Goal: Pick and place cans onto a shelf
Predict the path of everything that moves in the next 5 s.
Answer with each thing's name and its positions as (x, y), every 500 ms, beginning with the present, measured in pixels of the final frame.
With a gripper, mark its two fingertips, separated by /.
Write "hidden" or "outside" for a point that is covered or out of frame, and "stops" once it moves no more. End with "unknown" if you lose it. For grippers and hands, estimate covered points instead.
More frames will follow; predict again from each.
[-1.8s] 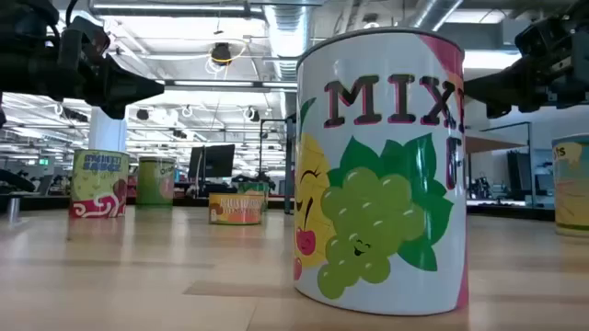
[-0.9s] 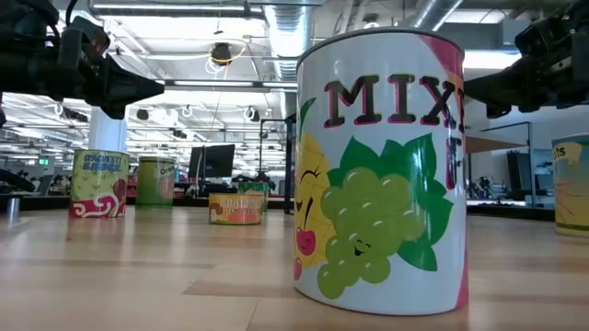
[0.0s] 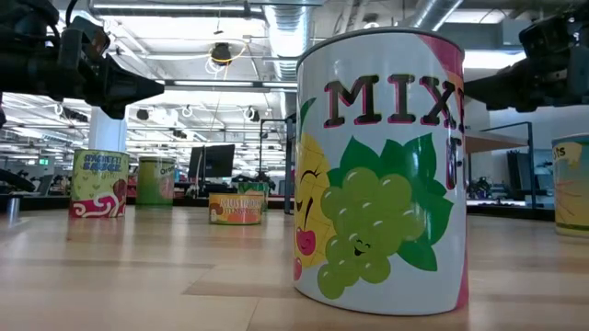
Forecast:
yellow and blue can: (583, 186) (583, 186) (583, 186) (583, 186) (583, 186) (583, 186) (581, 186) (502, 79) hidden hidden hidden
robot's left gripper: (163, 90)/(163, 90) (163, 90)/(163, 90) (163, 72)/(163, 72) (163, 75)/(163, 75) (163, 85)/(163, 85) stops
robot's right gripper: (459, 90)/(457, 90) (468, 34)/(466, 36) (477, 32)/(476, 32) (510, 71)/(506, 80) (584, 81)/(575, 95) outside outside/(587, 155) (521, 45)/(521, 46) (404, 17)/(404, 18) (406, 76)/(406, 76) (415, 92)/(415, 92)

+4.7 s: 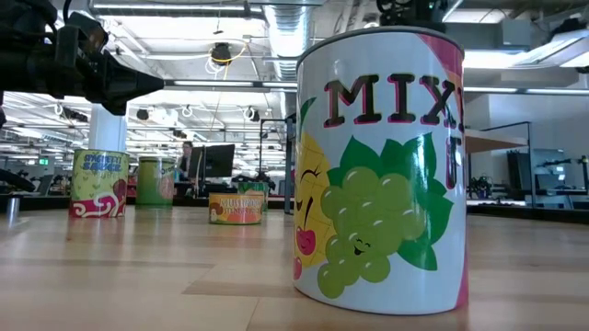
robot's right gripper: (411, 84)/(411, 84) (417, 96)/(417, 96) (416, 96)/(416, 96) (414, 75)/(414, 75) (415, 21)/(415, 22) (407, 0)/(407, 1) outside (456, 2)/(454, 4) (500, 41)/(500, 42) outside outside

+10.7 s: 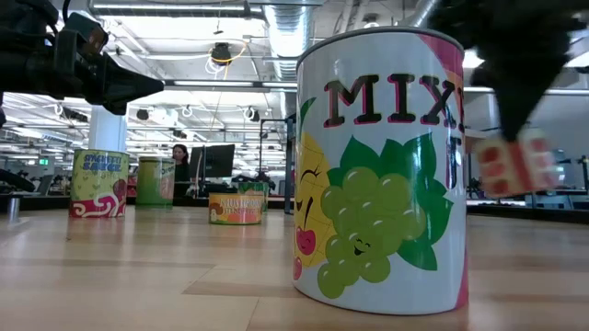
red and white can: (515, 165) (484, 190) (468, 203) (465, 204) (465, 204) (465, 204) (468, 203) (466, 163) (410, 16) hidden hidden
robot's right gripper: (504, 143)/(503, 143) (465, 183)/(465, 183) (440, 181)/(447, 180) (412, 139)/(414, 138) (433, 117)/(433, 118) (441, 135)/(444, 143) (461, 188)/(459, 186) (471, 166)/(470, 166) (395, 25)/(395, 26) (380, 94)/(380, 94) (375, 112)/(375, 112)

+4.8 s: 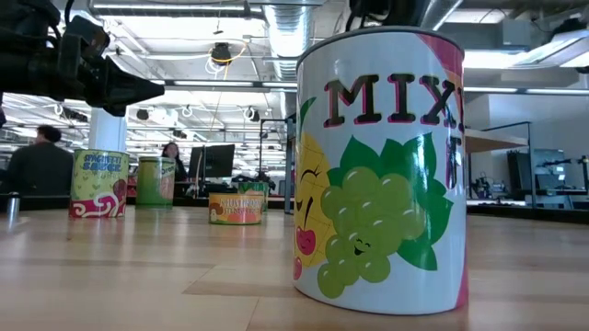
spaghetti sauce can: (98, 184) (98, 184) (98, 184) (98, 184) (98, 184) (98, 184) (98, 184) (98, 184) (98, 184) (101, 184) (196, 108)
robot's left gripper: (164, 92)/(164, 92) (164, 95)/(164, 95) (164, 95)/(164, 95) (164, 95)/(164, 95) (162, 87)/(162, 87) (163, 61)/(163, 61) (193, 83)/(193, 83) (142, 112)/(143, 111) (107, 140)/(107, 142) (103, 165)/(102, 168) (194, 89)/(194, 89)
robot's right gripper: (375, 104)/(376, 104) (374, 114)/(375, 114) (374, 113)/(378, 112) (365, 58)/(365, 58) (376, 50)/(376, 50) (404, 62)/(404, 62) (431, 83)/(431, 83) (443, 79)/(443, 79) (444, 89)/(443, 89) (436, 85)/(436, 85) (436, 86)/(436, 86)

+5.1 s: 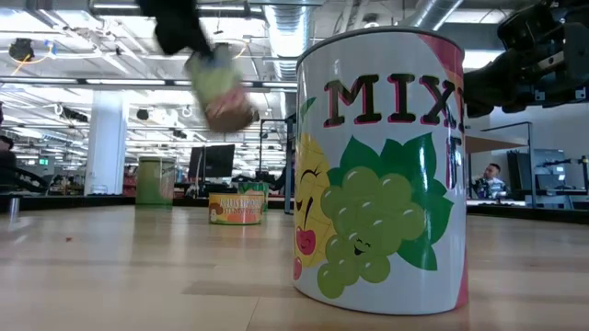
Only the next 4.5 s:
spaghetti sauce can: (220, 89) (284, 22) (321, 60) hidden hidden hidden hidden hidden hidden hidden
robot's left gripper: (219, 54)/(219, 54) outside (316, 38)/(316, 38) (353, 78)/(353, 78) (354, 93)/(354, 93) (358, 89)/(359, 89) (360, 86)/(361, 86) (342, 80)/(343, 80) (352, 87)/(352, 87) (360, 94)/(360, 94)

